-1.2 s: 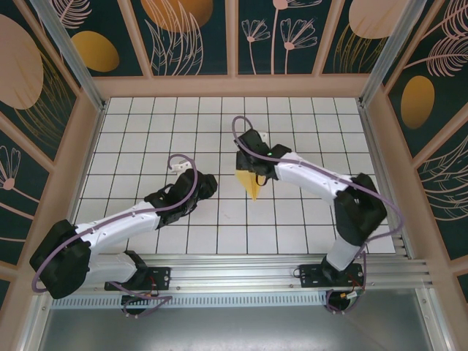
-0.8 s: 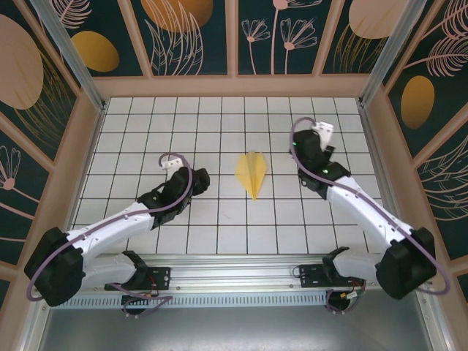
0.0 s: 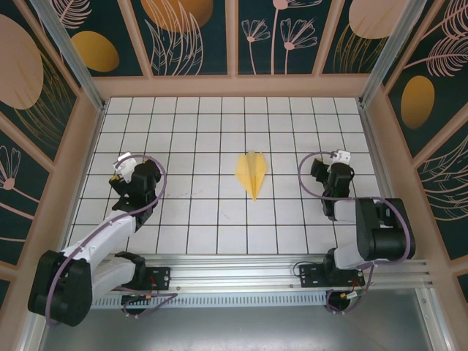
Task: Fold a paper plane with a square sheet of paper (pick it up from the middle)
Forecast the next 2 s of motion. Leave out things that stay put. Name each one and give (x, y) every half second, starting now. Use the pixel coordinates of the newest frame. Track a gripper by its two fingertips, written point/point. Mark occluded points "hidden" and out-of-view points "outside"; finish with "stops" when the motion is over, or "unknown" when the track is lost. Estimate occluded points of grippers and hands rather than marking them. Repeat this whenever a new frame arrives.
robot's left gripper: (119, 175)/(144, 161) (120, 168)/(146, 159) (121, 164)/(147, 156) stops

